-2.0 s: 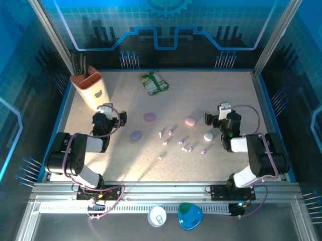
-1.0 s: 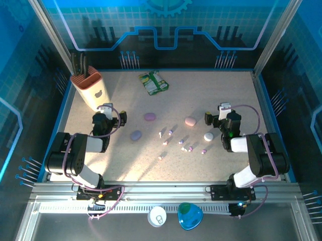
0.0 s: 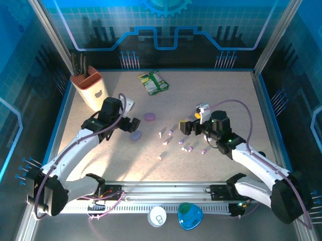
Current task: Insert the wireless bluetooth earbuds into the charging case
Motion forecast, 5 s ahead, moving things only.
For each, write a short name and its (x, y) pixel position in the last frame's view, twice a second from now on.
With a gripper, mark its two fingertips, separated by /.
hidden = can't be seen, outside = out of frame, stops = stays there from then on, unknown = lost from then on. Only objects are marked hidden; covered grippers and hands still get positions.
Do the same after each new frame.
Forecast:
lavender charging case: (136, 136) (136, 136) hidden hidden (153, 128) (159, 127) (162, 127) (163, 128) (171, 119) (179, 110) (179, 111)
robot's left gripper: (120, 112)/(136, 121) (123, 130)/(136, 141) (130, 135)/(138, 142) (134, 137)/(138, 141) (148, 129)/(151, 133) (159, 126)/(161, 131) (160, 128)/(161, 134) (160, 126)/(163, 136) (160, 115)/(168, 130) (170, 106)/(174, 123) (176, 106)/(178, 122)
robot's right gripper: (181, 121)/(195, 115) (169, 133)/(181, 127) (168, 133)/(180, 127) (169, 134)/(181, 128) (173, 127)/(182, 130) (165, 131)/(170, 134) (163, 127)/(166, 130) (164, 127)/(165, 129) (178, 117)/(179, 118) (184, 111)/(183, 112) (184, 111)/(183, 113)

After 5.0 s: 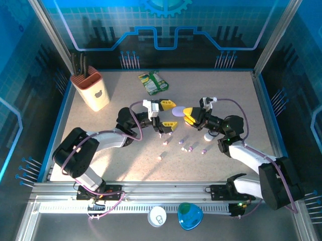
lavender charging case: (179, 111) (180, 112) (180, 112) (180, 112) (178, 115) (173, 118) (168, 120) (167, 120) (166, 119) (164, 118) (160, 116)
robot's left gripper: (176, 106)/(178, 122) (181, 106)/(182, 119) (182, 108)/(183, 118) (182, 110)/(182, 117) (177, 115)/(178, 122) (169, 119)/(170, 125) (169, 119)/(170, 125) (169, 121)/(170, 127) (168, 122)/(169, 128) (165, 120)/(166, 126) (162, 117)/(163, 123)
robot's right gripper: (184, 111)/(183, 113) (185, 112)/(184, 113) (185, 112)/(184, 114) (186, 112)/(184, 113) (188, 110)/(190, 111) (177, 126)/(185, 112) (172, 125)/(181, 110) (174, 117)/(184, 103) (176, 116)/(186, 102) (192, 117)/(206, 114) (184, 133)/(193, 137)

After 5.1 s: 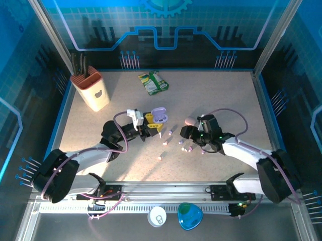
robot's right gripper: (182, 132)/(191, 137) (177, 134)/(185, 140) (178, 136)/(184, 141) (178, 137)/(182, 140) (176, 140)/(179, 142) (176, 141)/(178, 142) (174, 141)/(176, 142) (176, 140)/(178, 141) (187, 135)/(189, 135) (189, 135)/(192, 135) (189, 127)/(191, 126)

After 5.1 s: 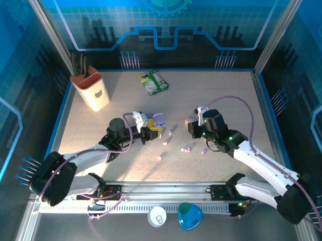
lavender charging case: (159, 120) (164, 122) (169, 124) (171, 124) (171, 122) (167, 119) (160, 117) (157, 115) stops
lavender earbud: hidden hidden (175, 130) (173, 129) (172, 127) (168, 123) (163, 119) (160, 118) stops
robot's left gripper: (160, 123)/(162, 128) (167, 128)/(169, 133) (171, 128)/(172, 133) (172, 127)/(173, 132) (172, 125)/(173, 131) (165, 120)/(166, 126) (159, 118)/(160, 124) stops
robot's right gripper: (189, 125)/(192, 124) (182, 123)/(184, 122) (177, 124)/(179, 123) (175, 124)/(177, 123) (173, 126)/(178, 122) (186, 119)/(194, 117) (179, 126)/(186, 128) (168, 129)/(174, 131) (167, 129)/(173, 130) (168, 131)/(172, 133) (168, 132)/(170, 132)

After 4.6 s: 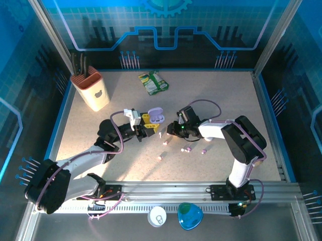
lavender earbud: (169, 133) (171, 131) (172, 128) (169, 121) (159, 123) hidden (155, 123) (157, 125) hidden hidden hidden
robot's right gripper: (168, 131)/(172, 133) (168, 132)/(170, 132) (176, 126)/(178, 126) (170, 117)/(173, 117) (160, 118)/(162, 117) (156, 121)/(159, 121) (156, 123)/(162, 121) (162, 111)/(166, 110) (155, 112)/(159, 111) (161, 114)/(169, 113) (159, 115)/(164, 117)

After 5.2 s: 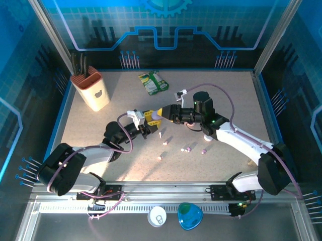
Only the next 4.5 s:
lavender charging case: (157, 115) (159, 115) (167, 118) (165, 118) (167, 119) stops
robot's left gripper: (158, 114)/(161, 119) (156, 111)/(162, 121) (149, 114)/(159, 129) (145, 114)/(157, 127) (139, 108)/(152, 118) (142, 112)/(150, 125) (146, 104)/(150, 117) (148, 109)/(150, 120) (149, 115)/(150, 122) (149, 115)/(150, 120)
robot's right gripper: (158, 113)/(162, 115) (160, 112)/(162, 114) (170, 116)/(172, 117) (165, 115)/(168, 116) (167, 111)/(175, 113) (179, 111)/(188, 113) (186, 117)/(194, 120) (189, 117)/(196, 120) stops

